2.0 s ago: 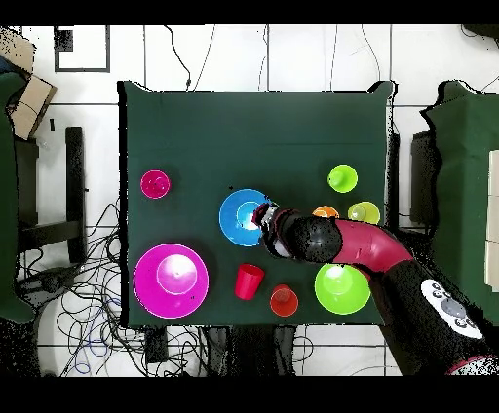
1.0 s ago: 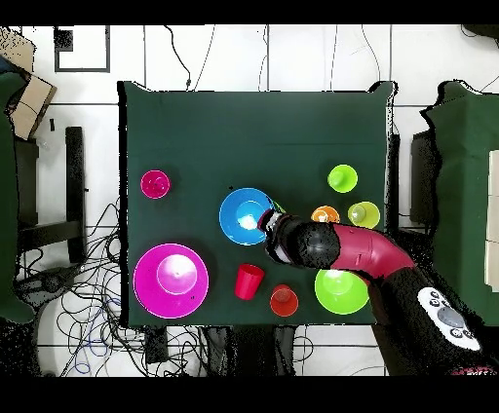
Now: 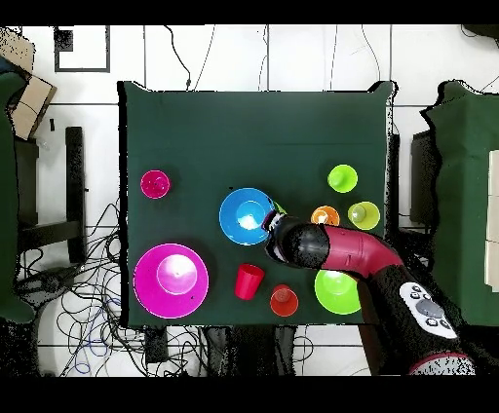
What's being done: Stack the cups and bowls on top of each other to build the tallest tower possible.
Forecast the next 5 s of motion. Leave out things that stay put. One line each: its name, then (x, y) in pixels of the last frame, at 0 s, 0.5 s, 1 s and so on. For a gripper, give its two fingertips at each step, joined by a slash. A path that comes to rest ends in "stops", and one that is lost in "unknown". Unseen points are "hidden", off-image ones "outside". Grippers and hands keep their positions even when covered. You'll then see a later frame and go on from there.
blue bowl: (248, 216) (247, 216) (244, 216) (244, 216) (244, 216) (244, 216) (208, 192) (199, 185) stops
small green bowl: (268, 219) (269, 220) (270, 220) (269, 219) (266, 218) (265, 217) (264, 207) (257, 205) (258, 206) (261, 208) (262, 208)
gripper: (277, 219)/(289, 227) (280, 220)/(291, 228) (276, 219)/(287, 228) (276, 219)/(288, 227) (279, 212)/(290, 221) (278, 210)/(289, 218) (281, 214)/(281, 214) (273, 215)/(273, 215) (274, 215)/(274, 215) (273, 214)/(277, 217) (269, 211)/(281, 219)

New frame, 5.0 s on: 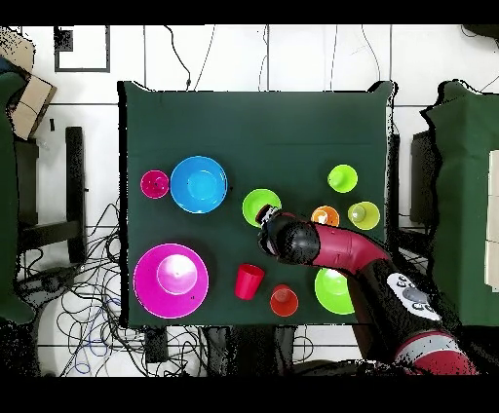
gripper: (269, 211)/(281, 219) (269, 205)/(280, 214) (262, 191)/(273, 200) (258, 177)/(270, 187) (256, 175)/(267, 184) (253, 179)/(264, 188) (252, 172)/(263, 182) (248, 162)/(259, 172) (249, 159)/(260, 169) (257, 150)/(268, 161) (252, 145)/(263, 156)

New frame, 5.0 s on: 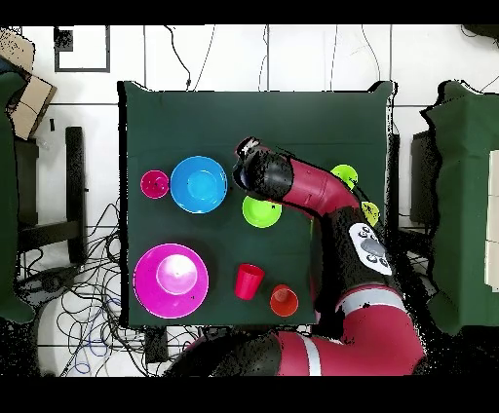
gripper: (252, 145)/(263, 156) (240, 147)/(251, 158) (232, 146)/(243, 157) (225, 145)/(237, 155) (220, 151)/(232, 161) (215, 164)/(226, 174) (207, 177)/(218, 187) (208, 183)/(219, 192) (216, 186)/(228, 195) (224, 188)/(235, 197) (226, 188)/(238, 197)

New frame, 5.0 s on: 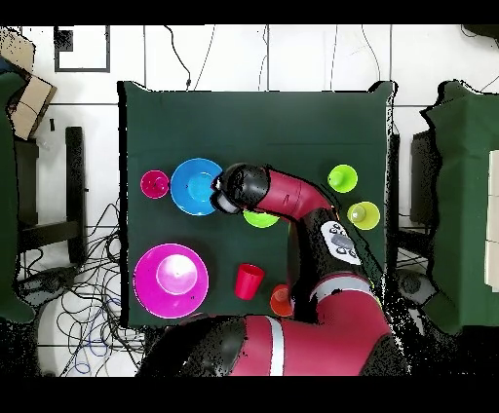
gripper: (226, 188)/(238, 197) (226, 191)/(237, 200) (224, 194)/(235, 204) (223, 194)/(234, 203) (223, 191)/(234, 201) (221, 196)/(232, 205) (221, 196)/(231, 205) (224, 199)/(227, 201) (225, 195)/(226, 196) stops

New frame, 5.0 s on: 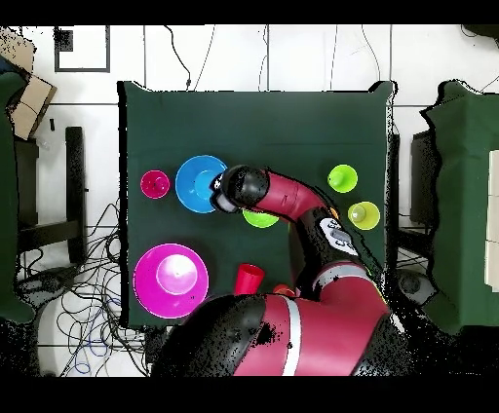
blue bowl: (203, 184) (209, 168) (213, 156) (209, 157) (208, 163) (215, 170) (220, 177) (227, 184) (242, 193) (250, 193) (253, 189)
gripper: (227, 193)/(228, 194) (230, 183)/(230, 183) (230, 175)/(230, 175) (225, 176)/(225, 176) (224, 182)/(224, 182) (231, 189)/(231, 189) (235, 197)/(235, 197) (245, 205)/(245, 205) (257, 213)/(257, 213) (265, 212)/(265, 212) (268, 209)/(268, 209)

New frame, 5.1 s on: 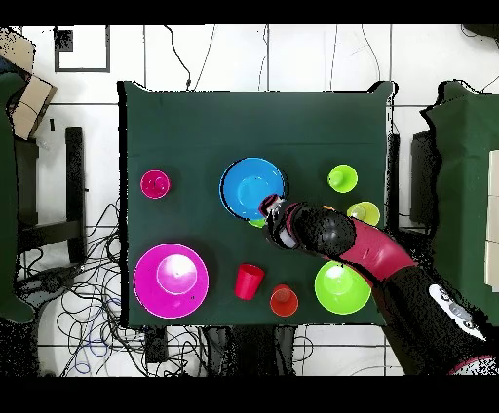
blue bowl: (253, 189) (256, 189) (258, 188) (259, 189) (259, 192) (258, 198) (256, 204) stops
gripper: (269, 208)/(269, 208) (272, 208)/(272, 208) (274, 208)/(274, 208) (276, 208)/(276, 208) (277, 210)/(277, 210) (275, 218)/(275, 218) (273, 223)/(273, 223) (274, 222)/(274, 222) (274, 222)/(274, 222) (277, 220)/(277, 220) (280, 220)/(280, 220)

